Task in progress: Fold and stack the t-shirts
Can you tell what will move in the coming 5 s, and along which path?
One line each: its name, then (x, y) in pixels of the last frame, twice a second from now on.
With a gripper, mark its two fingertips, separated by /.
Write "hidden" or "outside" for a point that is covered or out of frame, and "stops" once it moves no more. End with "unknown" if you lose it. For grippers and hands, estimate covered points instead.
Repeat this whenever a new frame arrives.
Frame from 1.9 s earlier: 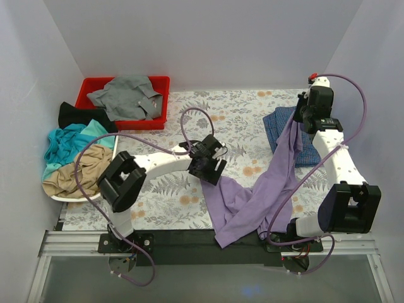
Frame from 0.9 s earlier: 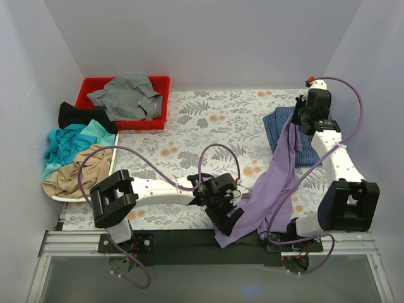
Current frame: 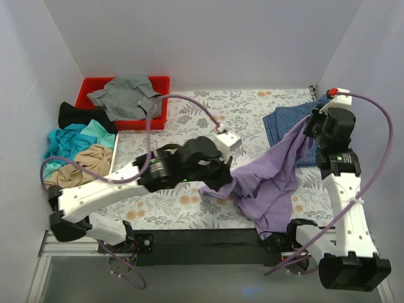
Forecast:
purple t-shirt: (268, 179) (253, 174) (272, 180) (256, 187) stops
robot's left gripper: (231, 180)/(232, 181) (181, 170)/(182, 171) (193, 162)/(195, 163) (185, 125)/(186, 125) (206, 155)/(212, 156) (200, 171)/(206, 173) (199, 163)/(206, 165) (199, 161)/(206, 163) (198, 166)/(205, 168) (198, 157)/(204, 160) (198, 162)/(205, 165)
robot's right gripper: (310, 118)/(310, 118) (351, 113)/(351, 113) (341, 101)/(341, 101) (301, 108)/(301, 108) (299, 101)/(299, 101) (297, 104)/(297, 104) (294, 105)/(294, 105) stops

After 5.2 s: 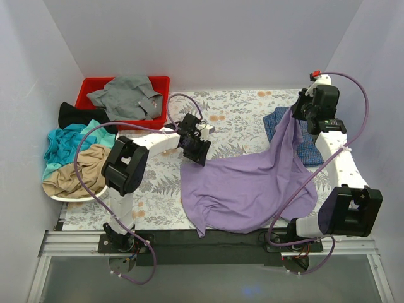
purple t-shirt: (255, 185) (256, 181) (252, 149) (235, 89) (227, 115) (234, 140) (241, 185) (243, 186) (237, 173) (238, 167) (238, 167)
robot's left gripper: (199, 163)/(205, 166) (208, 168)/(209, 169) (202, 85)/(203, 86) (190, 48)/(192, 48) (186, 88)/(187, 88) (191, 109)/(192, 110) (167, 148)/(167, 151) (199, 132)/(200, 133) (183, 135)/(185, 135) (174, 119)/(181, 121) (163, 123)/(180, 126)
robot's right gripper: (293, 107)/(293, 107) (293, 107)/(293, 107) (295, 74)/(295, 74) (293, 29)/(293, 29) (267, 89)/(267, 89) (287, 89)/(287, 89) (322, 112)/(322, 112) (278, 107)/(278, 107) (282, 110)/(282, 110) (291, 104)/(292, 104) (278, 102)/(298, 104)

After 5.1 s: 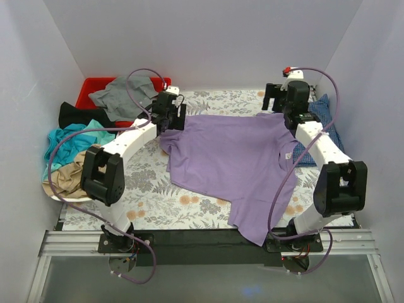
robot's left gripper: (163, 122)/(180, 124) (165, 158)/(183, 158) (162, 170)/(179, 168) (158, 172)/(169, 167) (165, 171)/(171, 167) (166, 171)/(168, 170) (164, 169)/(169, 166) (168, 167)/(169, 167) (162, 159)/(163, 158) (141, 190)/(158, 180) (167, 161)/(183, 152)
robot's right gripper: (265, 100)/(286, 101) (213, 154)/(227, 147) (212, 160)/(225, 154) (213, 163)/(225, 157) (213, 165)/(225, 159) (213, 166)/(225, 161) (213, 168)/(224, 162) (213, 168)/(224, 162) (213, 167)/(224, 161) (216, 170)/(227, 165) (229, 174)/(244, 169)

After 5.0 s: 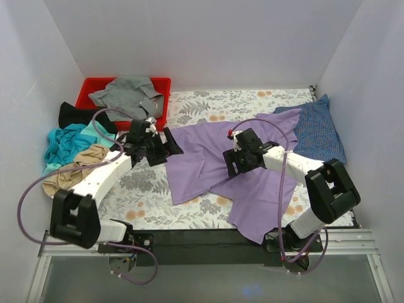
purple t-shirt: (237, 170) (236, 171) (233, 172) (231, 172) (231, 173) (229, 178) (226, 185) stops
robot's left gripper: (167, 161)/(183, 152) (182, 172)/(199, 166) (159, 188)/(180, 185) (154, 181)/(176, 177) (175, 172)/(194, 166) (168, 185)/(188, 178) (164, 153)/(185, 147) (159, 144)/(177, 136) (165, 144)/(181, 136) stops
robot's right gripper: (229, 174)/(244, 169) (231, 179)/(246, 173) (248, 205)/(265, 202) (253, 193)/(274, 193) (249, 186)/(269, 186) (248, 212)/(269, 214) (261, 145)/(283, 151) (280, 121)/(300, 126) (281, 114)/(296, 121) (281, 122)/(282, 123) (282, 109)/(282, 109)

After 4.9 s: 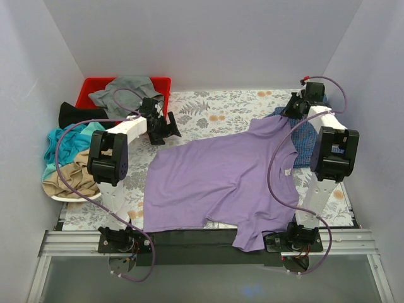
purple t-shirt: (226, 184) (225, 186) (222, 189) (220, 192) stops
robot's left gripper: (166, 143)/(181, 136) (167, 144)/(182, 137) (170, 151)/(177, 148) (169, 155)/(170, 155) (164, 149)/(165, 149) (168, 151)/(169, 151) (171, 176)/(177, 174) (165, 168)/(179, 164) (172, 160)/(182, 158) (178, 160)/(186, 159) (178, 161)/(179, 161)
robot's right gripper: (281, 114)/(281, 114) (272, 122)/(272, 122) (269, 162)/(269, 162) (282, 171)/(289, 174) (260, 157)/(266, 159) (242, 165)/(248, 166) (241, 174)/(246, 175) (239, 165)/(245, 166) (239, 162)/(245, 162) (239, 163)/(245, 163) (241, 165)/(247, 165)

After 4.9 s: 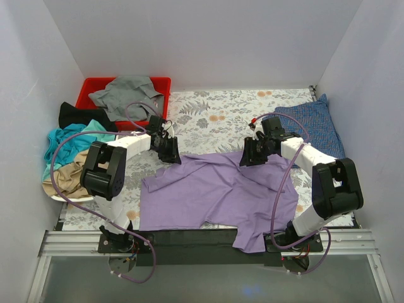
robot's left gripper: (178, 163)/(181, 162) (171, 145)/(172, 145) (171, 144)/(172, 145) (171, 154)/(172, 154) (174, 194)/(182, 195) (162, 173)/(185, 176) (160, 180)/(182, 183) (160, 169)/(176, 168) (166, 173)/(174, 172) (167, 167)/(169, 167) (153, 147)/(154, 147)
robot's right gripper: (240, 164)/(246, 165) (242, 172)/(247, 173) (223, 173)/(228, 172) (218, 189)/(223, 189) (218, 190)/(223, 190) (222, 188)/(228, 187) (224, 182)/(230, 181) (224, 182)/(230, 181) (225, 182)/(231, 181) (241, 168)/(248, 167) (254, 156)/(260, 156)

